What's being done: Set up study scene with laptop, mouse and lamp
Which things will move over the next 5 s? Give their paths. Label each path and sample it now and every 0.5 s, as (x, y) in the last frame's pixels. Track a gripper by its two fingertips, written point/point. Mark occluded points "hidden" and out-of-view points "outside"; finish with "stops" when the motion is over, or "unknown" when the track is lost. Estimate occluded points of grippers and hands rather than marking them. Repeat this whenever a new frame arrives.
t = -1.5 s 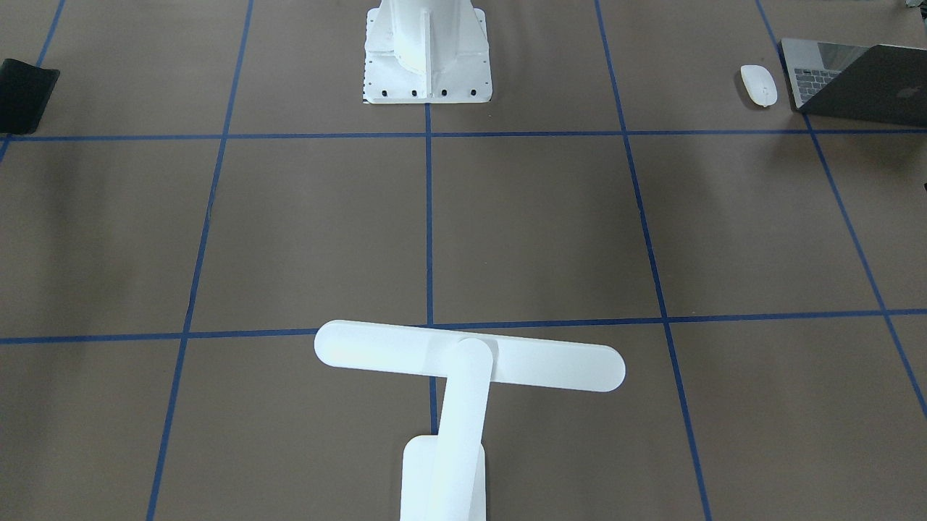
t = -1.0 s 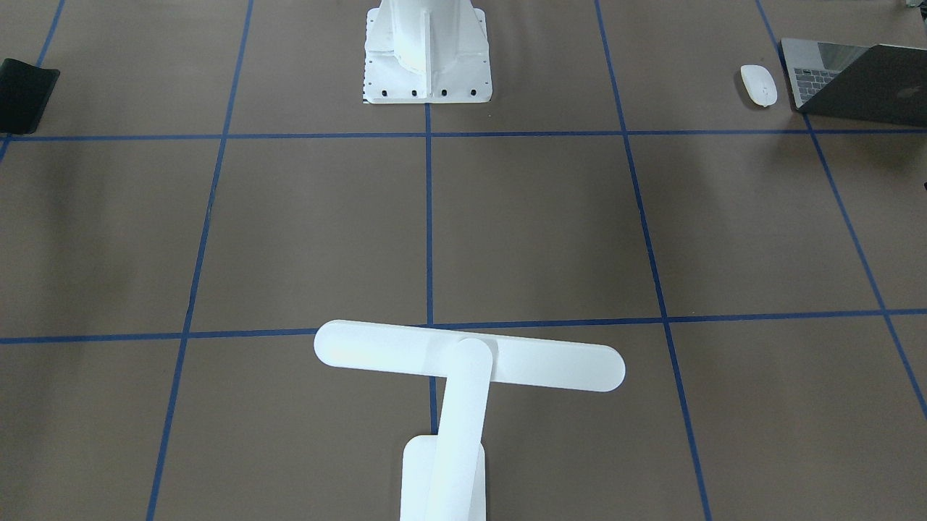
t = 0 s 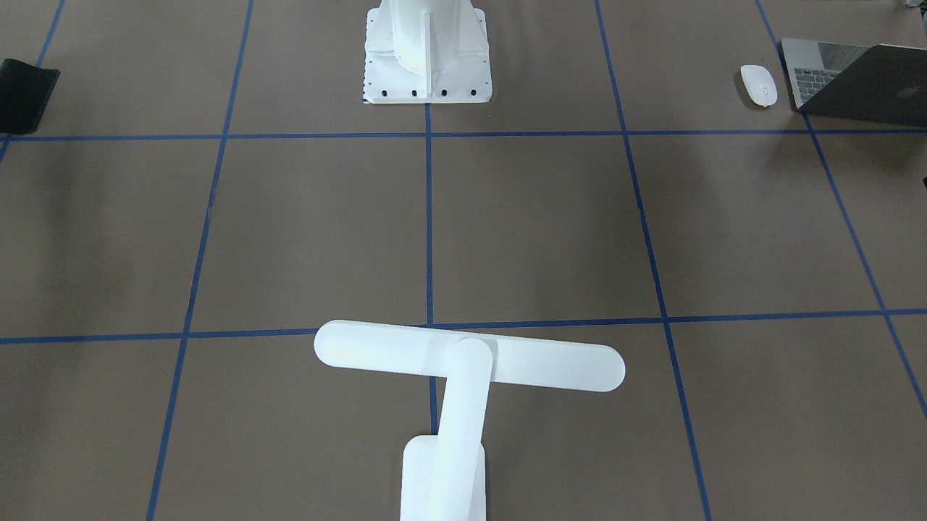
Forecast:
robot's right gripper: outside outside outside (15, 222)/outside (23, 225)/outside (38, 226)/outside (45, 226)/outside (51, 225)/outside (60, 225)/outside stops

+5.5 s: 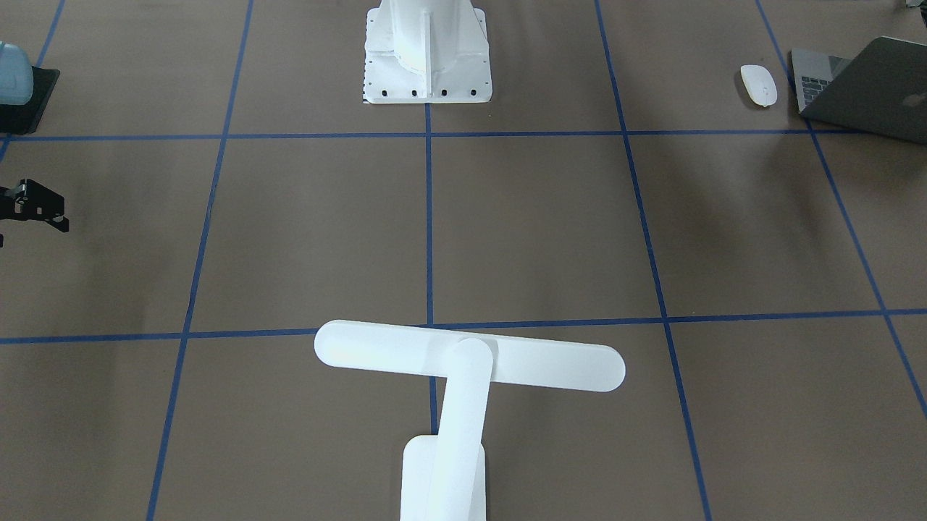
grey laptop: (881, 90) (891, 124) (901, 158) (755, 160) (604, 161) (496, 172) (465, 202) (444, 233) (440, 268) (439, 290) (439, 299)
robot's left gripper: outside outside outside (878, 173)/(879, 175) (632, 148)/(633, 150) (497, 126)/(497, 129) (462, 167)/(462, 169) (428, 220)/(428, 222) (430, 270)/(430, 272) (440, 302)/(440, 304) (440, 309)/(440, 319)
robot's right gripper: (63, 230)/(2, 245) (64, 235)/(3, 250) (64, 238)/(3, 253) (59, 243)/outside (57, 245)/outside (56, 247)/outside stops

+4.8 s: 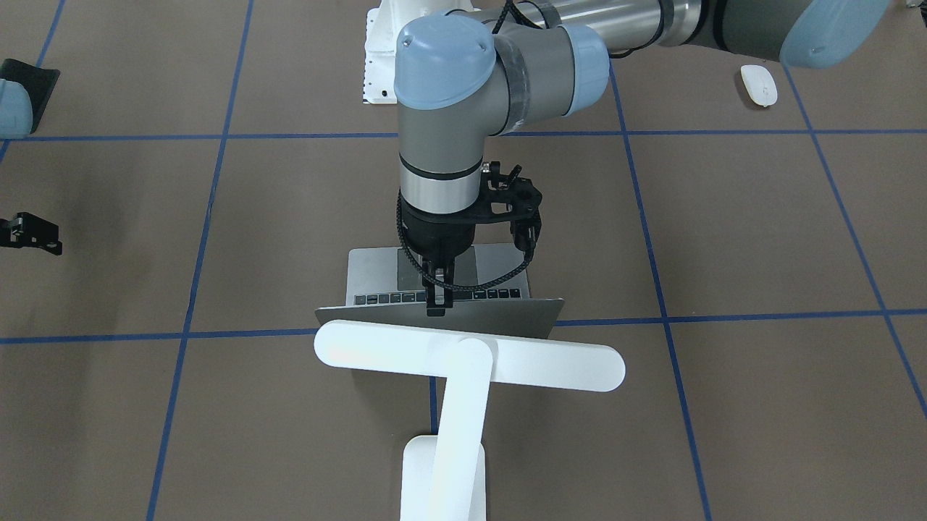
robot's left gripper: (437, 310)/(437, 312) (452, 288)/(454, 325) (549, 200)/(543, 245) (630, 170)/(601, 203) (643, 172)/(611, 203) (651, 174)/(616, 204) (696, 168)/(647, 188) (731, 164)/(677, 179) (752, 166)/(695, 178) stops
robot's right gripper: (55, 252)/outside (56, 253)/outside (55, 252)/outside (12, 229)/outside outside outside (13, 123)/outside (26, 108)/(8, 141) (29, 105)/(13, 139) (30, 114)/(14, 149) (23, 124)/(9, 160)

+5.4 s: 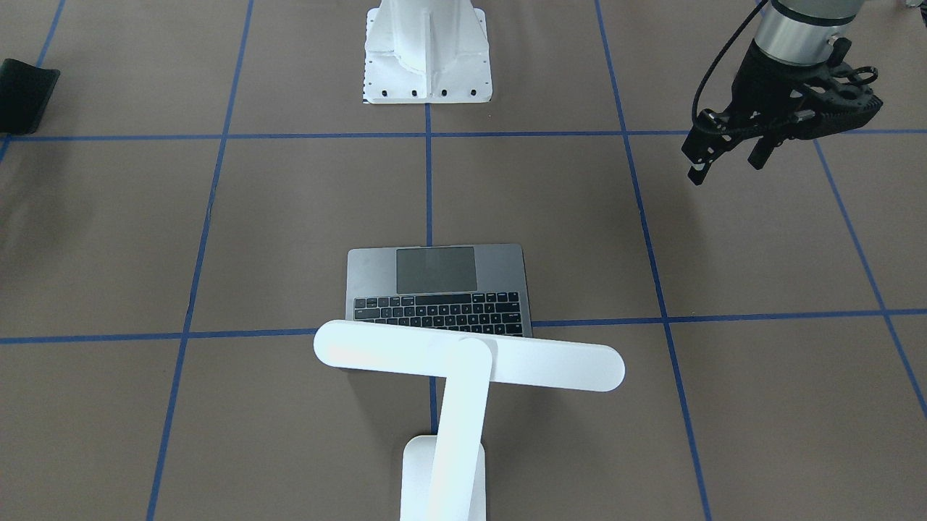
robot's left gripper: (753, 167)/(697, 181) (749, 167)/(694, 181) (748, 165)/(693, 180) (747, 163)/(692, 177) (747, 162)/(692, 176) (747, 160)/(692, 174) (747, 157)/(692, 171) (746, 152)/(691, 165) stops
robot's right gripper: outside outside outside outside (9, 101)/(3, 138) (3, 92)/outside (8, 86)/(2, 123) (10, 83)/(4, 119) (19, 85)/(14, 120) (24, 90)/(21, 112) (23, 101)/(23, 101)

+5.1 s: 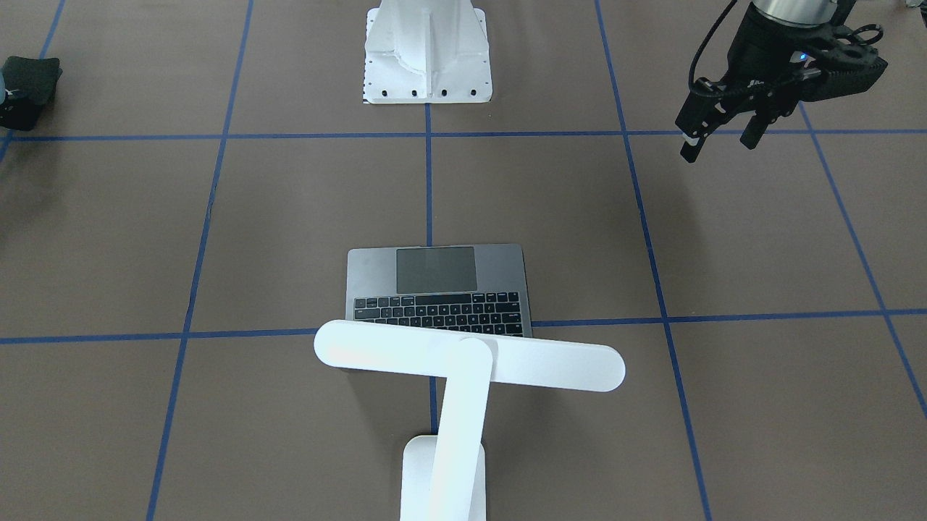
black mouse pad: (23, 91) (24, 97) (22, 134) (35, 172) (54, 211) (100, 236) (162, 254) (215, 270) (245, 282) (246, 289) (247, 295)
robot's right gripper: (23, 101)/(23, 101) (23, 103)/(23, 103) (14, 119)/(14, 119) outside (21, 193)/(21, 193) (107, 229)/(107, 229) (182, 257)/(182, 257) (229, 282)/(229, 282) (247, 299)/(247, 299) (250, 305)/(246, 306) (251, 310)/(233, 315)

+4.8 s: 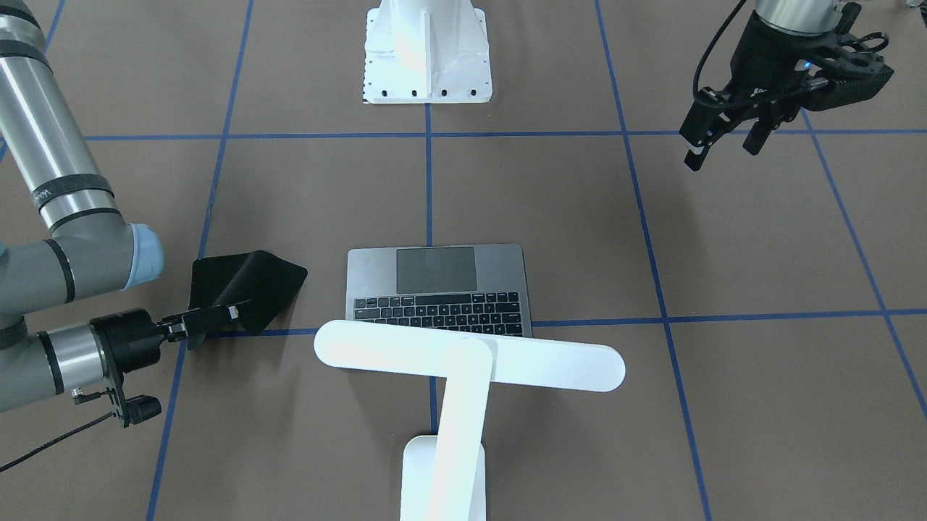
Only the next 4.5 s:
robot's left gripper: (748, 152)/(693, 166) (748, 152)/(694, 167) (748, 151)/(695, 166) (751, 153)/(696, 167) (775, 164)/(713, 168) (817, 151)/(761, 152) (842, 112)/(800, 117) (851, 96)/(814, 103) (844, 115)/(806, 122) (810, 113)/(773, 121)
robot's right gripper: (251, 307)/(238, 310) (258, 313)/(237, 319) (238, 323)/(220, 329) (160, 297)/(133, 305) (76, 269)/(33, 281) (22, 242)/outside outside outside stops

